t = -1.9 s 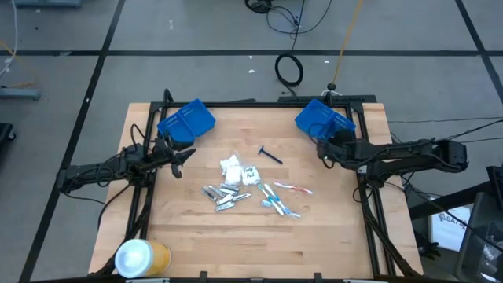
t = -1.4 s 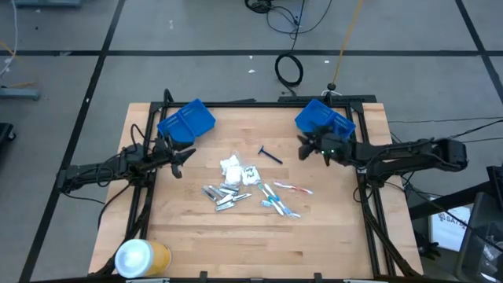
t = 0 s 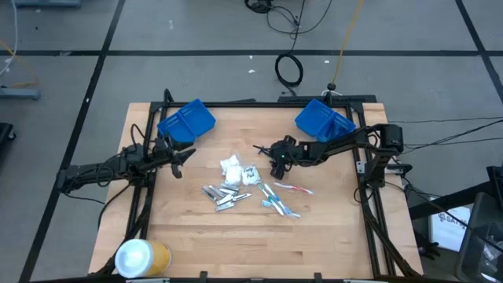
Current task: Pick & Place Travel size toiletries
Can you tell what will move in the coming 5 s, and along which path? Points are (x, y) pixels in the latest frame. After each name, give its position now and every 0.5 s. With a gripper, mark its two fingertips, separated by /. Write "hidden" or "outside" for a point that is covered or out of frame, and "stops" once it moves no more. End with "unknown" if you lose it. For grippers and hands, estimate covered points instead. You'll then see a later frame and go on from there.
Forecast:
dark blue razor: (270, 155) (269, 157) (273, 147) (297, 126) (323, 128) (335, 130) (336, 132) stops
robot's right gripper: (270, 162)/(273, 154) (273, 161)/(274, 158) (272, 156)/(272, 155) (296, 129)/(297, 129) (322, 129)/(323, 128) (336, 131)/(337, 131) (332, 131)/(339, 131) (334, 130)/(341, 130) (317, 134)/(322, 132) (290, 178)/(292, 172) (291, 194)/(292, 188)

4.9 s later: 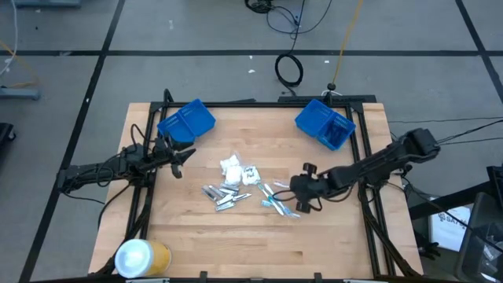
red and white toothbrush: (293, 188) (293, 188) (292, 186) (292, 185) (289, 173) (284, 133) (313, 115) stops
robot's right gripper: (292, 191)/(293, 185) (289, 191)/(290, 185) (288, 186)/(289, 180) (294, 185)/(294, 181) (286, 173)/(286, 173) (279, 129)/(279, 129) (308, 108)/(309, 108) (312, 111)/(313, 110) (311, 111)/(315, 111) (308, 111)/(314, 110) (268, 160)/(270, 153)

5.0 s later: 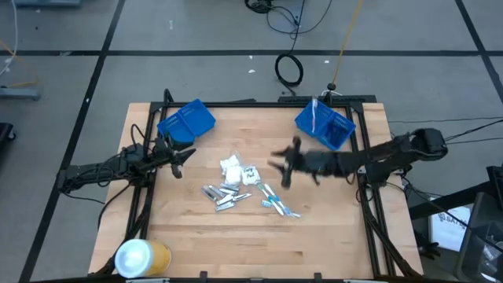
light blue and white toothbrush: (277, 198) (277, 198) (279, 195) (281, 193) (278, 185) (276, 169) (280, 138) (297, 109) (313, 105) (317, 111) (317, 114)
robot's right gripper: (268, 160)/(270, 153) (273, 196)/(276, 189) (275, 200)/(278, 194) (279, 192)/(281, 190) (275, 189)/(276, 188) (276, 169)/(276, 169) (278, 138)/(278, 138) (296, 103)/(296, 103) (310, 102)/(310, 102) (315, 110)/(315, 110) (314, 111)/(316, 111)

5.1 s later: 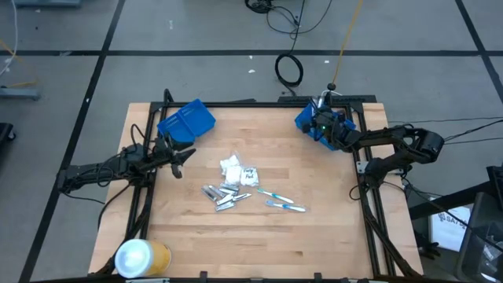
green and white toothbrush: (275, 196) (275, 196) (275, 196) (275, 196) (275, 196) (276, 190) (283, 155) (297, 127) (314, 112) stops
robot's right gripper: (313, 111)/(317, 110) (278, 136)/(280, 132) (277, 188)/(279, 179) (277, 200)/(278, 192) (277, 196)/(278, 191) (272, 195)/(273, 194) (276, 165)/(277, 164) (295, 130)/(295, 130) (311, 113)/(311, 113) stops

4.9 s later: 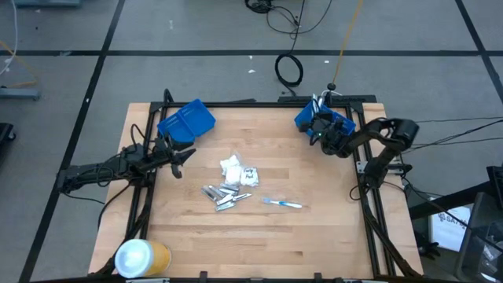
blue and white toothbrush: (283, 203) (283, 203) (283, 203) (283, 203) (283, 203) (283, 204) (281, 204) (274, 194) (277, 149) (310, 110) (323, 104)
robot's right gripper: (313, 114)/(314, 114) (309, 113)/(313, 113) (280, 134)/(283, 130) (268, 189)/(269, 178) (277, 211)/(277, 200) (279, 210)/(280, 200) (280, 206)/(280, 203) (271, 196)/(271, 194) (273, 147)/(274, 145) (305, 108)/(307, 108) (320, 101)/(322, 101)

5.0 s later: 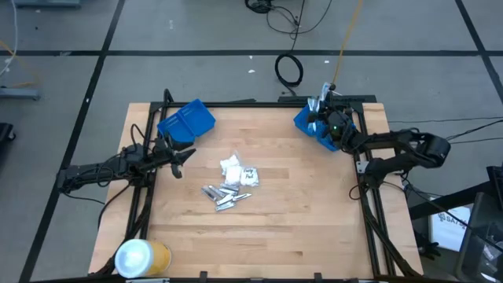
robot's left gripper: (195, 143)/(196, 149) (195, 143)/(196, 149) (194, 143)/(196, 149) (195, 143)/(196, 149) (195, 143)/(196, 149) (195, 143)/(196, 149) (194, 143)/(196, 149) (195, 145)/(196, 150) (197, 153)/(197, 157) (208, 155)/(207, 163) (230, 156)/(236, 166)
robot's right gripper: (320, 101)/(322, 101) (318, 103)/(320, 103) (315, 106)/(319, 106) (310, 105)/(318, 104) (301, 115)/(307, 111) (303, 151)/(305, 141) (317, 157)/(318, 147) (327, 165)/(326, 156) (331, 164)/(330, 155) (329, 165)/(329, 156) (329, 160)/(329, 152)

